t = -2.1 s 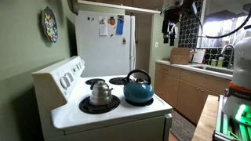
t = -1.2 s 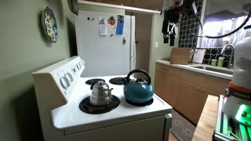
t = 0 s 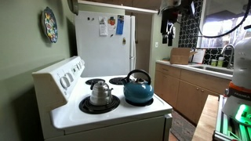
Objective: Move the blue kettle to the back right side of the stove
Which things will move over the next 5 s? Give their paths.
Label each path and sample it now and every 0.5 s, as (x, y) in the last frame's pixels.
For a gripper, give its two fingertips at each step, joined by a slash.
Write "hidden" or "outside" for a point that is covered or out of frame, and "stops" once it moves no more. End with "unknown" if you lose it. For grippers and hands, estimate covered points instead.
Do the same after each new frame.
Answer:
blue kettle: (138, 88) (138, 88) (138, 88) (138, 88) (138, 88) (138, 88) (138, 88) (137, 88) (135, 84) (130, 77) (122, 69)
gripper: (169, 46)/(165, 44) (158, 51)/(154, 51) (149, 59)/(147, 60) (145, 65)/(145, 67) (142, 68)/(141, 70) (140, 69)/(139, 71) (139, 72)/(138, 73) (139, 73)/(138, 74) (137, 70)/(136, 71) (131, 61)/(130, 62) (125, 55)/(122, 55)

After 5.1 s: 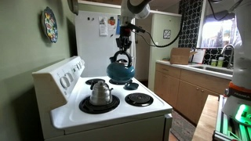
blue kettle: (121, 68) (121, 70) (120, 73) (114, 75) (109, 72) (104, 71) (100, 70) (99, 70) (101, 72) (101, 74) (100, 76)
gripper: (124, 55)/(122, 54) (124, 57)/(122, 57) (124, 60)/(122, 60) (117, 62)/(114, 62) (112, 60)/(109, 60) (107, 60)/(103, 60) (103, 59)/(100, 59) (103, 60)/(100, 59) (102, 60)/(99, 59) (101, 58)/(98, 56) (101, 57)/(98, 55)

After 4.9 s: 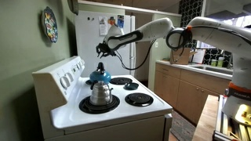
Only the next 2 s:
gripper: (101, 58)/(98, 56) (104, 57)/(96, 53) (109, 56)/(99, 54) (117, 58)/(107, 57) (121, 58)/(111, 58)

